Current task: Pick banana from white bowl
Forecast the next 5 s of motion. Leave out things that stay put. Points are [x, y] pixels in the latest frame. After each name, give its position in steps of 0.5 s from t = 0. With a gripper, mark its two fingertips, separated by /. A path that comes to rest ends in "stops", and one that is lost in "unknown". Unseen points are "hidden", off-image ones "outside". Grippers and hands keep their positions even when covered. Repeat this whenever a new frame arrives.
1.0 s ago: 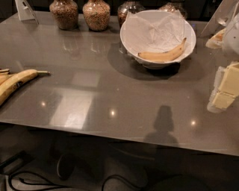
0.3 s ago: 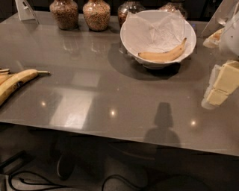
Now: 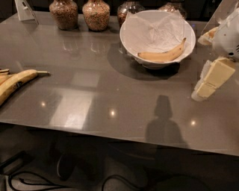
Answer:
robot gripper: [196, 98]/[199, 41] [184, 80]/[193, 28] [175, 68]/[186, 20] [168, 60]/[178, 15] [163, 57]/[173, 13] [159, 52]/[167, 13] [156, 47]/[161, 18] [161, 46]/[161, 31] [167, 54]/[169, 38] [171, 58]/[172, 43] [168, 59]/[170, 46]

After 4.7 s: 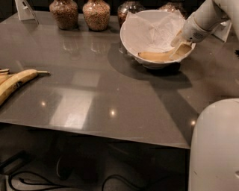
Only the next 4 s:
yellow banana: [165, 55] [165, 55] [165, 55] [165, 55] [165, 55] [165, 55] [167, 50] [168, 44] [170, 37]
robot gripper: [171, 59]/[172, 44] [167, 60]/[168, 46] [164, 61]/[164, 48] [161, 61]/[161, 49] [162, 62]/[160, 52] [164, 62]/[163, 53] [167, 58]/[166, 48] [169, 52]/[169, 41] [172, 46]/[173, 33]

